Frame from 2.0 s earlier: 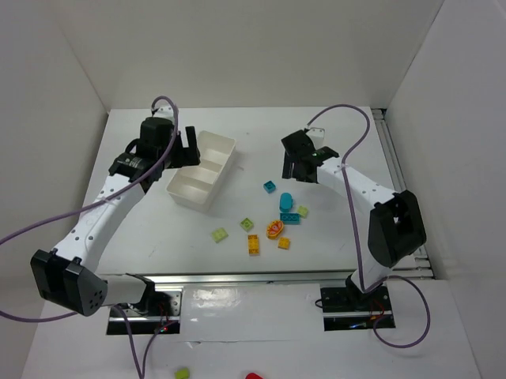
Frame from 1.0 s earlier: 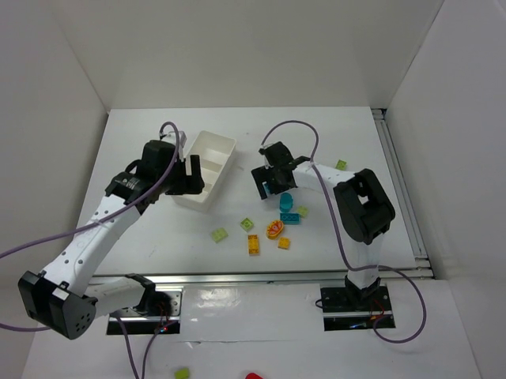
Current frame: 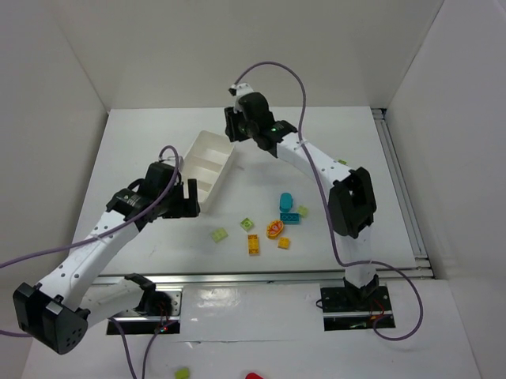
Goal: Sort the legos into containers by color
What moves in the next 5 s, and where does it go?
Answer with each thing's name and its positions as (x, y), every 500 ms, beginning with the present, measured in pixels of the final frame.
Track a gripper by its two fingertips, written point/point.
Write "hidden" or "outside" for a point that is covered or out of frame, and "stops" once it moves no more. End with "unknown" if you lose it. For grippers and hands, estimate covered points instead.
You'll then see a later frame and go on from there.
lime green flat brick: (219, 235) (219, 235) (219, 235) (219, 235) (221, 236) (230, 228) (208, 207) (186, 187) (188, 191) (190, 194) (190, 194)
robot's left gripper: (173, 210)/(198, 209) (179, 215)/(203, 214) (202, 220)/(225, 223) (212, 226)/(235, 231) (216, 235)/(235, 240) (227, 227)/(234, 229) (193, 181)/(201, 181) (181, 187)/(189, 186) (174, 171)/(194, 167) (154, 153)/(176, 147) (142, 159)/(163, 149)
robot's right gripper: (226, 133)/(235, 130) (205, 143)/(219, 137) (258, 131)/(282, 127) (295, 151)/(321, 153) (290, 153)/(316, 154) (289, 155)/(314, 155) (274, 176)/(298, 172) (242, 218)/(263, 207) (243, 227)/(252, 221) (218, 196)/(225, 190) (184, 184)/(191, 179)

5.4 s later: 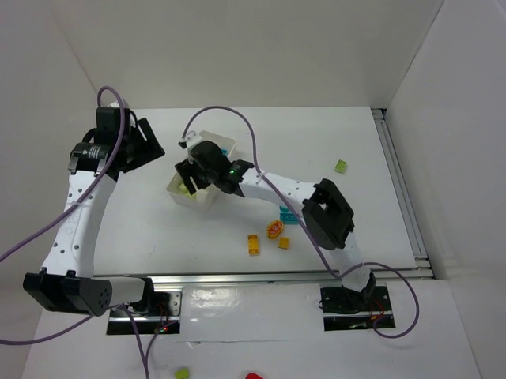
lime green square brick: hidden (302, 211) (302, 211) (302, 211) hidden hidden (198, 198) stops
lime green rectangular brick: (341, 166) (341, 166) (341, 166) (341, 166) (341, 166) (341, 166) (341, 166) hidden hidden hidden (207, 162)
teal oval brick: (285, 202) (285, 202) (285, 202) (285, 202) (280, 200) (274, 199) stops
robot's left gripper: (141, 161)/(162, 151) (147, 163)/(167, 154) (151, 163)/(171, 154) (151, 163)/(171, 154) (150, 163)/(169, 155) (140, 163)/(160, 154) (138, 166)/(158, 156) (141, 166)/(161, 157) (141, 166)/(161, 157) (142, 165)/(162, 156) (133, 167)/(153, 157)
robot's right gripper: (186, 183)/(202, 172) (281, 176)/(300, 180) (301, 199)/(316, 208) (299, 207)/(308, 212) (263, 170)/(272, 172) (187, 183)/(195, 180) (203, 175)/(220, 170) (324, 165)/(346, 176) (333, 167)/(350, 176) (308, 164)/(316, 166) (203, 171)/(211, 167)

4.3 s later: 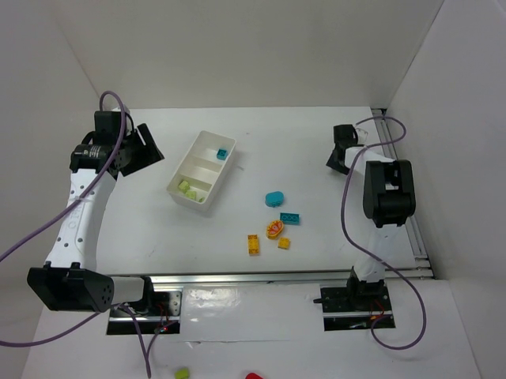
lime green rectangular brick: hidden (207, 162) (195, 178) (187, 189) (187, 189) (187, 189) (187, 189) (187, 189) hidden hidden (187, 189)
teal oval brick: (274, 199) (274, 199) (274, 199) (274, 199) (274, 199) (274, 198) (246, 158) (221, 154) (215, 157) stops
robot's left gripper: (141, 166)/(161, 157) (137, 166)/(157, 156) (129, 168)/(149, 156) (129, 169)/(149, 158) (133, 167)/(152, 156) (135, 167)/(155, 157) (140, 178)/(160, 167) (147, 195)/(168, 185) (188, 208)/(207, 206) (232, 237)/(254, 243) (243, 246)/(256, 249)
robot's right gripper: (333, 167)/(341, 170) (221, 165)/(230, 162) (187, 192)/(194, 187) (199, 184)/(213, 177) (268, 192)/(293, 193) (265, 199)/(284, 197) (241, 164)/(259, 162) (205, 144)/(225, 141) (251, 136)/(275, 136) (310, 183)/(334, 191) (301, 208)/(324, 215)

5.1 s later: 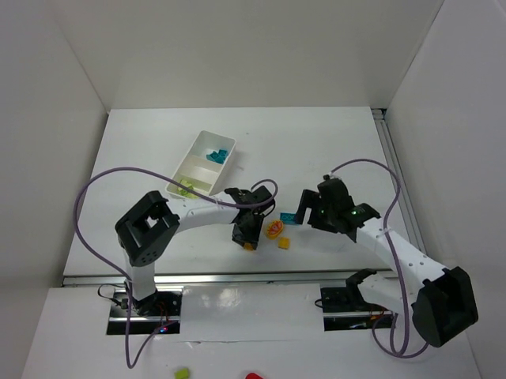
long orange brick: (250, 242) (227, 187) (207, 171) (203, 171) stops
small orange square brick: (284, 242) (284, 242) (285, 241) hidden hidden (204, 167) (213, 175) stops
orange patterned oval brick: (274, 229) (274, 229) (274, 229) (272, 227) (271, 226) (271, 226) (271, 226) (271, 226) (271, 226) (263, 218) (212, 169)
robot's left gripper: (245, 245)/(253, 247) (226, 193)/(233, 193) (197, 172)/(204, 171) (190, 169)/(210, 166) (171, 150)/(193, 144) (133, 144)/(156, 133) (150, 153)/(174, 146) (236, 190)/(260, 199) (259, 219)/(280, 229) (259, 219)/(271, 224) (206, 157)/(219, 157)
robot's right gripper: (294, 219)/(317, 225) (279, 240)/(302, 241) (278, 243)/(297, 244) (277, 229)/(286, 229) (245, 182)/(254, 181) (203, 160)/(211, 158) (215, 169)/(234, 165) (316, 176)/(338, 186) (333, 188)/(354, 201) (315, 200)/(336, 211) (281, 217)/(304, 221)

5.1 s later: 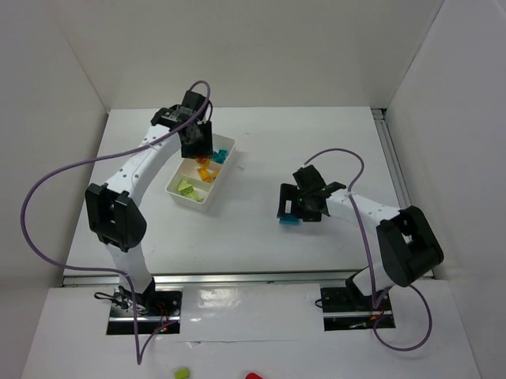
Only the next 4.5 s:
orange patterned oval brick: (202, 159) (196, 167) (191, 170) stops
long teal brick: (289, 219) (287, 219) (276, 217) (275, 217) (275, 217) (277, 216) (278, 214) (236, 147) (208, 149) (208, 152)
robot's left gripper: (197, 158)/(210, 157) (190, 169)/(202, 168) (184, 168)/(207, 167) (161, 142)/(187, 136) (167, 152)/(192, 147) (168, 152)/(193, 147) (168, 154)/(193, 149) (151, 169)/(176, 162) (134, 187)/(159, 178) (139, 181)/(163, 170)
robot's right gripper: (278, 216)/(302, 219) (275, 214)/(297, 217) (274, 203)/(287, 205) (262, 200)/(286, 201) (271, 222)/(294, 220) (270, 214)/(292, 207) (272, 209)/(281, 206) (231, 142)/(240, 140) (204, 137)/(227, 132) (304, 143)/(329, 151)

